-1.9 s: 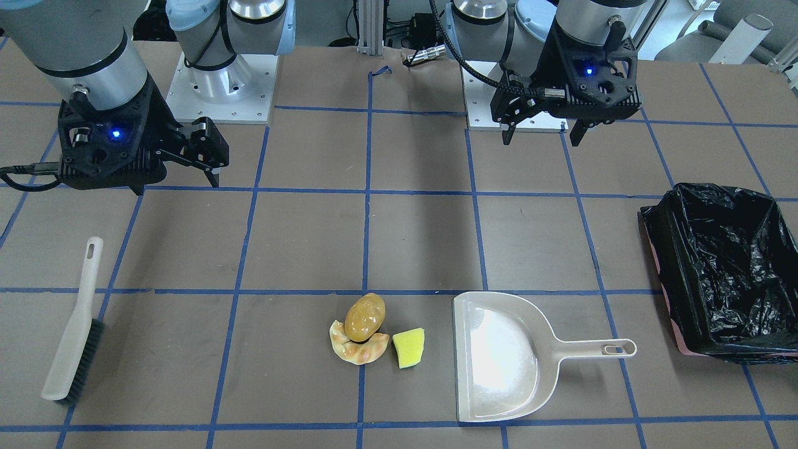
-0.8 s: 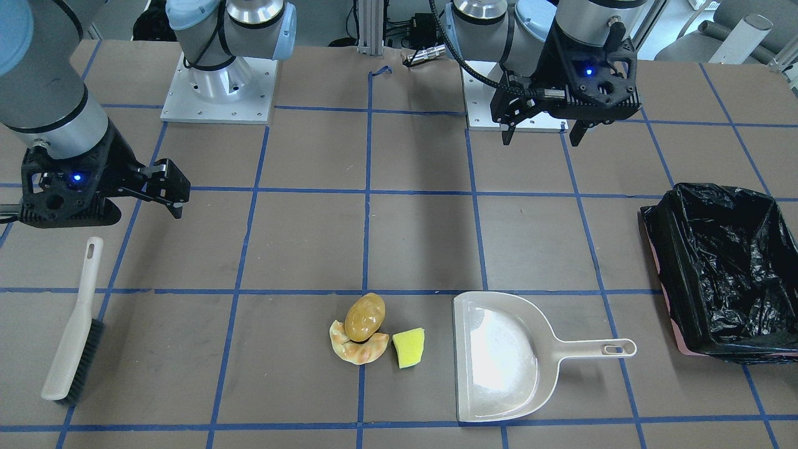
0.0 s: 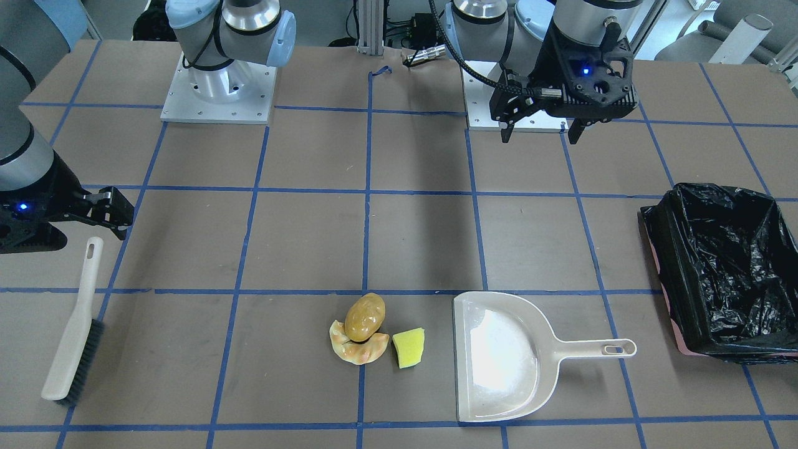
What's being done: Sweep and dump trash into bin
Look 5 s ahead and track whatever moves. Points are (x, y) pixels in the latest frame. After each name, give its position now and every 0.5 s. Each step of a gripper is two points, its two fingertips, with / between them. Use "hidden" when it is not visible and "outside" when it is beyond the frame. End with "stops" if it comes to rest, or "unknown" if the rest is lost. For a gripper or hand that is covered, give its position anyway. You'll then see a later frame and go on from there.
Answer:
white hand brush: (76, 329) (76, 329) (76, 329) (76, 329) (76, 329) (76, 329) (75, 330) (74, 332) (104, 338) (174, 319) (220, 305)
robot's left gripper: (567, 141)/(506, 140) (567, 142)/(506, 141) (567, 143)/(506, 141) (568, 143)/(507, 141) (568, 143)/(506, 141) (567, 143)/(506, 141) (567, 143)/(506, 142) (568, 143)/(506, 141) (568, 142)/(507, 141) (570, 145)/(509, 143) (573, 221)/(513, 214)
robot's right gripper: (123, 236)/(60, 240) (119, 244)/(57, 249) (120, 255)/(61, 260) (101, 259)/(49, 259) (108, 266)/(69, 265) (108, 271)/(74, 271) (105, 274)/(80, 273) (97, 276)/(82, 276) (119, 282)/(104, 282) (197, 258)/(182, 257) (253, 240)/(239, 238)

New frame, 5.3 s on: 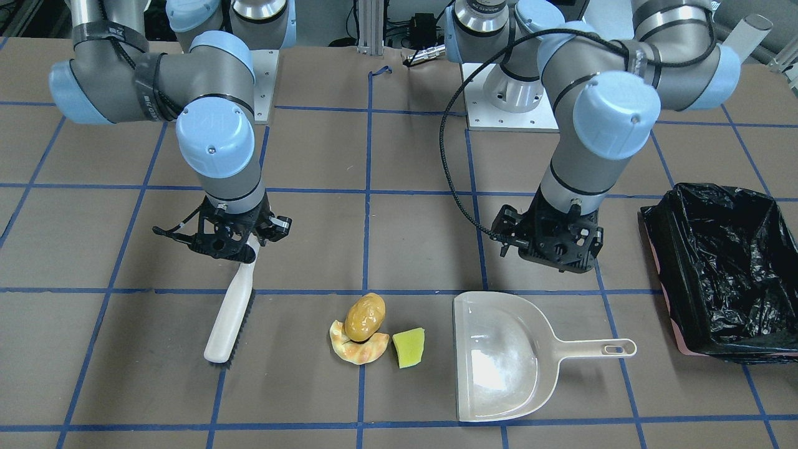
white hand brush: (234, 301) (241, 303) (248, 305) (255, 308) (272, 303) (289, 297) (304, 297) (319, 296) (335, 295) (356, 299) (378, 303)
brown potato: (364, 317) (364, 317) (364, 317) (364, 317) (364, 317) (364, 317) (364, 317) (364, 317) (368, 317) (388, 319) (408, 320)
curved croissant: (358, 345) (358, 345) (358, 345) (358, 345) (358, 345) (358, 345) (358, 345) (358, 345) (363, 346) (384, 347) (406, 349)
yellow sponge piece: (409, 347) (409, 347) (409, 347) (409, 347) (409, 347) (409, 347) (409, 347) (409, 347) (412, 348) (427, 354) (442, 359)
robot's left gripper: (557, 265)/(504, 251) (565, 321)/(530, 283) (574, 353)/(558, 304) (579, 364)/(572, 315) (584, 361)/(575, 312) (590, 370)/(580, 322) (586, 360)/(582, 342) (586, 360)/(582, 343) (589, 359)/(585, 341) (588, 356)/(584, 338) (581, 357)/(577, 339)
robot's right gripper: (264, 240)/(250, 237) (281, 240)/(268, 237) (284, 247)/(271, 244) (287, 246)/(273, 243) (306, 241)/(293, 238) (320, 240)/(307, 237) (328, 243)/(315, 239) (348, 240)/(336, 237) (355, 240)/(343, 237) (360, 244)/(348, 242) (386, 250)/(373, 249)

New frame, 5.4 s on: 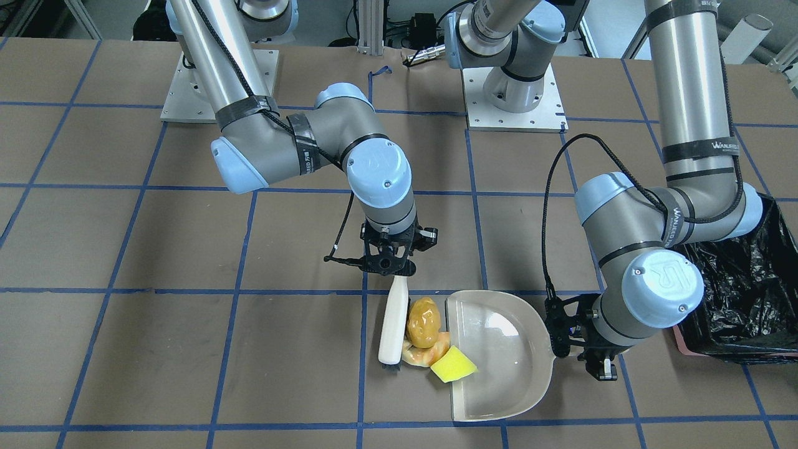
white hand brush: (395, 307) (435, 310) (426, 315) (387, 323) (333, 332) (156, 352) (118, 349) (81, 347) (76, 345) (81, 342) (86, 339)
white dustpan: (515, 354) (515, 354) (515, 354) (516, 354) (520, 351) (559, 326) (643, 287) (727, 249) (758, 239) (774, 238) (790, 236)
brown potato: (424, 322) (464, 326) (483, 326) (489, 322) (498, 315) (536, 288) (623, 251) (710, 214) (720, 220) (708, 239) (696, 257)
curved croissant: (424, 350) (466, 358) (483, 359) (484, 356) (490, 351) (530, 326) (617, 288) (705, 250) (724, 260) (723, 283) (722, 306)
yellow sponge piece: (454, 364) (493, 376) (510, 380) (513, 379) (520, 375) (565, 352) (655, 312) (744, 273) (771, 265) (779, 266) (787, 267)
robot's left gripper: (580, 357)/(576, 340) (580, 357)/(577, 340) (581, 357)/(577, 340) (582, 357)/(579, 339) (588, 353)/(583, 335) (631, 324)/(625, 306) (719, 265)/(711, 247) outside outside outside outside
robot's right gripper: (410, 249)/(397, 248) (442, 253)/(430, 253) (468, 250)/(455, 250) (454, 255)/(440, 256) (352, 261)/(337, 260) (187, 286)/(171, 285) (102, 294)/(87, 293) (94, 294)/(79, 293) (109, 283)/(94, 283) stops

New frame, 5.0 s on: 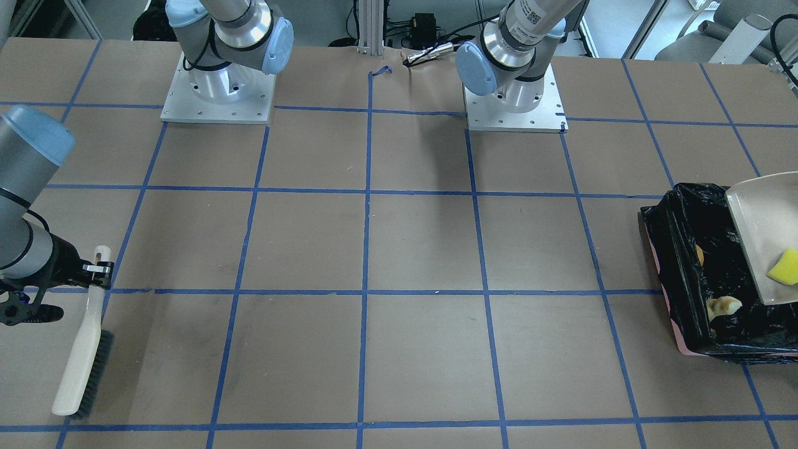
white dustpan: (790, 236) (792, 241) (793, 247) (789, 245) (782, 235) (708, 269) (622, 312) (535, 355) (515, 364) stops
brown potato: (696, 257) (703, 287) (710, 317) (713, 332) (713, 332) hidden hidden hidden hidden hidden hidden
yellow sponge piece: (787, 267) (770, 274) (754, 282) (746, 287) stops
robot's left gripper: outside outside outside outside outside outside (658, 353)/(654, 334) (590, 383)/(588, 365) (585, 391)/(583, 373) (577, 375)/(575, 357) (582, 371)/(579, 353)
robot's right gripper: (110, 284)/(95, 284) (112, 284)/(98, 284) (113, 284)/(96, 284) (111, 288)/(86, 287) (114, 284)/(62, 286) (199, 219)/(134, 224) (212, 149)/(145, 154) (214, 148)/(147, 153) (213, 167)/(145, 173) stops

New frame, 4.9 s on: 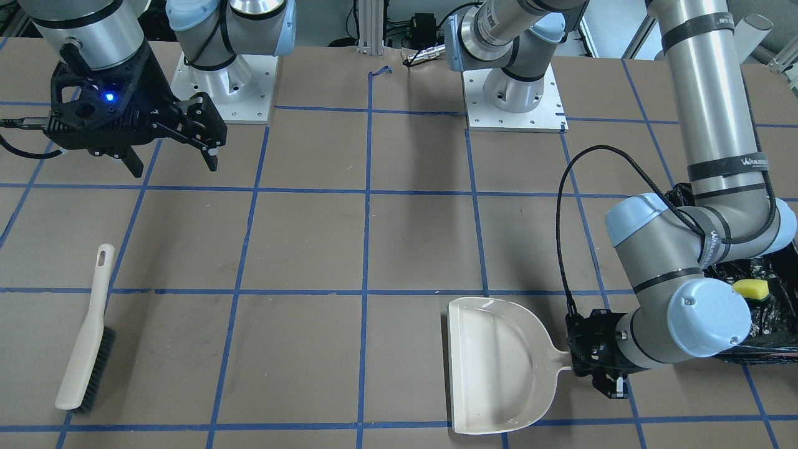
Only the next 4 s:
robot's left gripper: (582, 371)/(579, 353) (581, 371)/(578, 353) (579, 371)/(576, 352) (583, 380)/(576, 342) (602, 355)/(583, 313) (616, 271)/(563, 235) (590, 178)/(529, 171) (573, 146)/(515, 145) (577, 152)/(519, 152)

